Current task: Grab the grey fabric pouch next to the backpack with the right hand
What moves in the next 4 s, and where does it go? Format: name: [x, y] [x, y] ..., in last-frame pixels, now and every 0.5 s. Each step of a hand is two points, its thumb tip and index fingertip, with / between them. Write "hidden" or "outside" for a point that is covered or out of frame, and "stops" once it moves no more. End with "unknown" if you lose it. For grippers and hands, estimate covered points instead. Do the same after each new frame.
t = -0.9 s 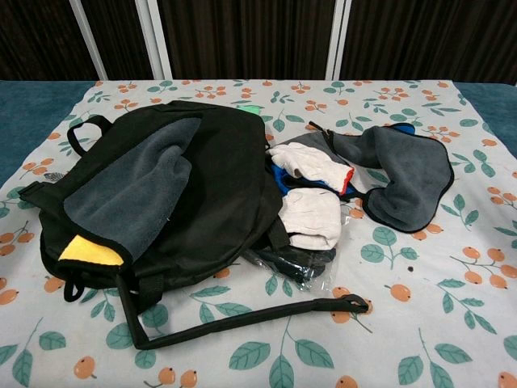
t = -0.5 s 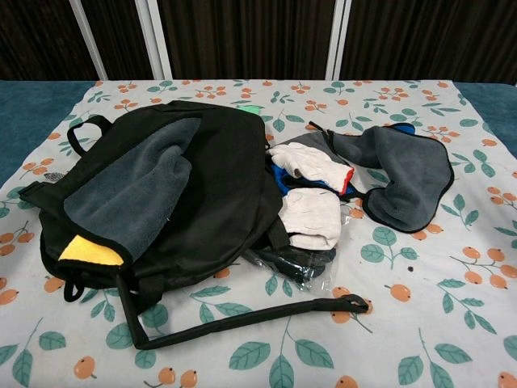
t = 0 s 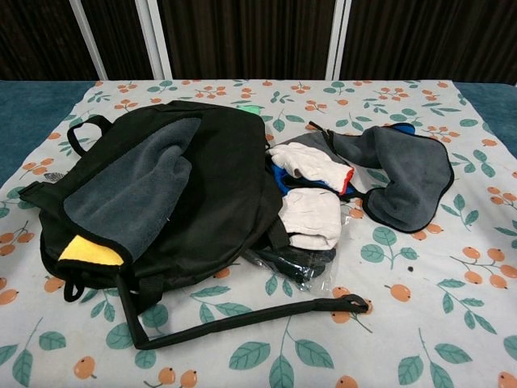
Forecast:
grey and blue fabric pouch: [405, 172] [405, 172] [405, 172] [405, 172] [405, 172] [403, 177] [403, 177] [422, 116] [435, 71]
right five-fingered robot hand: outside outside [503, 167]/[456, 78] [439, 172]/[394, 100] [402, 177]/[358, 118] [399, 174]/[371, 150] [396, 159]/[385, 144] [437, 73]/[427, 63] [469, 11]/[456, 4]

